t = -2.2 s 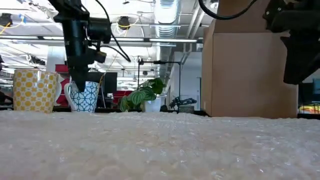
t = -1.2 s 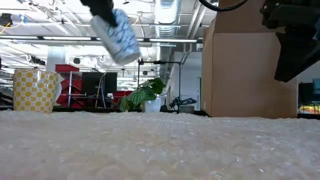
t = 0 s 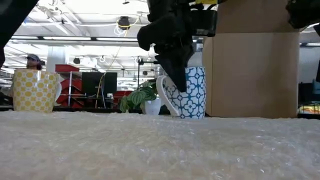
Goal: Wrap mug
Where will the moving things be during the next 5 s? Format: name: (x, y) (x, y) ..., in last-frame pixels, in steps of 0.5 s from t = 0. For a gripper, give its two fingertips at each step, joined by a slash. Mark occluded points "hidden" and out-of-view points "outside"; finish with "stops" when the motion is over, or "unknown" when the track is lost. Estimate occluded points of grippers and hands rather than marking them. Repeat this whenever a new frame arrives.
bubble wrap sheet: (205, 120) (205, 120) (205, 120) (205, 120) (205, 120) (205, 120) (208, 119) (211, 118) (214, 116) (211, 93) (196, 78)
left gripper: (182, 92)/(186, 89) (181, 89)/(184, 86) (179, 86)/(183, 83) (177, 85)/(182, 81) (163, 61)/(172, 45) (122, 60)/(130, 40) (102, 68)/(109, 47) (90, 76)/(95, 55) (78, 84)/(81, 62) (76, 86)/(78, 64) (72, 83)/(79, 60)
right gripper: (318, 81)/(319, 82) (314, 81)/(319, 83) (310, 80)/(319, 83) (307, 80)/(317, 84) (306, 80)/(316, 84) (316, 98)/(319, 100) (317, 100)/(319, 101) (317, 97)/(319, 98) (316, 95)/(319, 95) (247, 54)/(252, 53) (192, 23)/(198, 23)

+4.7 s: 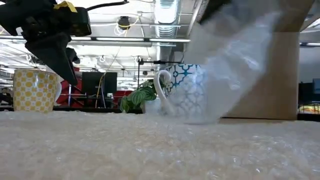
blue patterned mug: (183, 91) (182, 91) (153, 95) (142, 97) (140, 96) (140, 96) (142, 96) (144, 96) (144, 96) (147, 97) (149, 98)
bubble wrap sheet: (209, 81) (187, 76) (186, 74) (192, 73) (197, 73) (199, 72) (200, 71) (202, 70) stops
left gripper: (76, 86)/(78, 64) (69, 82)/(79, 58) (80, 78)/(85, 51) (90, 80)/(91, 55) (105, 84)/(107, 69) (113, 80)/(114, 68) (113, 70)/(108, 56) (113, 61)/(103, 44) (119, 72)/(123, 60) (136, 80)/(141, 74) (140, 83)/(144, 76)
right gripper: (213, 34)/(218, 33) (179, 15)/(185, 16) (201, 11)/(207, 12) (212, 10)/(218, 11) (215, 10)/(221, 11) (218, 10)/(224, 11) (222, 10)/(228, 11) (225, 10)/(231, 11) (226, 9)/(232, 10) (228, 7)/(234, 8) (231, 4)/(237, 5)

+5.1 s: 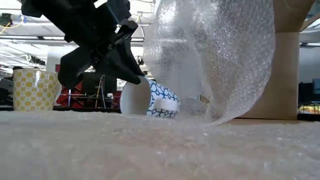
blue patterned mug: (150, 98) (152, 98) (150, 89) (146, 83) (151, 87) (159, 91) (163, 92) stops
bubble wrap sheet: (204, 68) (205, 68) (210, 68) (216, 67) (223, 67) (227, 68) (230, 68) (223, 68) (202, 67) (187, 65) (178, 64)
left gripper: (140, 83)/(144, 76) (141, 84)/(144, 76) (142, 70)/(145, 63) (144, 57)/(147, 53) (151, 63)/(155, 60) (161, 70)/(164, 67) (165, 68)/(169, 64) (145, 46)/(149, 37) (113, 16)/(113, 3) (99, 16)/(98, 2) (90, 8)/(91, 1)
right gripper: (231, 3)/(237, 4) (232, 2)/(238, 3) outside outside outside outside outside outside (217, 13)/(223, 13) (192, 20)/(198, 18) (180, 15)/(186, 13)

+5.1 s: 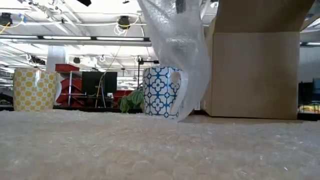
bubble wrap sheet: (177, 64) (172, 64) (158, 67) (145, 68) (138, 74) (138, 88) (139, 93) (137, 83) (136, 75) (135, 75) (143, 77)
left gripper: (89, 6)/(90, 1) outside outside outside outside (89, 17)/(80, 0) (77, 49)/(66, 21) (79, 43)/(61, 32) (82, 37)/(56, 40) stops
right gripper: (178, 13)/(184, 12) (163, 13)/(169, 12) (136, 38)/(142, 37) (119, 40)/(125, 39) (114, 29)/(127, 31) (140, 38)/(147, 47) (155, 66)/(161, 68) (154, 72)/(160, 73) (155, 72)/(161, 74) (158, 73)/(164, 74) (159, 88)/(165, 89)

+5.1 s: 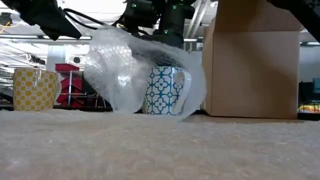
right gripper: (159, 91)/(165, 92) (158, 71)/(165, 72) (140, 35)/(147, 36) (159, 67)/(165, 69) (158, 87)/(164, 88) (157, 75)/(163, 76) (157, 59)/(163, 60) (160, 57)/(165, 57) (163, 55)/(167, 55) (165, 57)/(169, 57) (162, 76)/(167, 77)

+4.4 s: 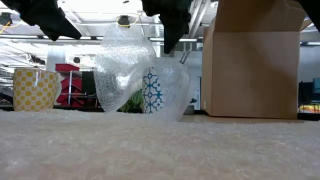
bubble wrap sheet: (144, 78) (146, 79) (149, 80) (146, 79) (144, 81) (152, 84) (157, 85) (157, 85) (156, 87) (158, 90) (154, 89)
right gripper: (165, 53)/(169, 53) (163, 72)/(168, 73) (160, 91)/(166, 92) (154, 64)/(159, 64) (148, 52)/(154, 52) (157, 76)/(163, 76) (167, 82)/(173, 83) (165, 52)/(169, 53) (142, 54)/(148, 54) (153, 89)/(159, 90) (156, 68)/(162, 69)

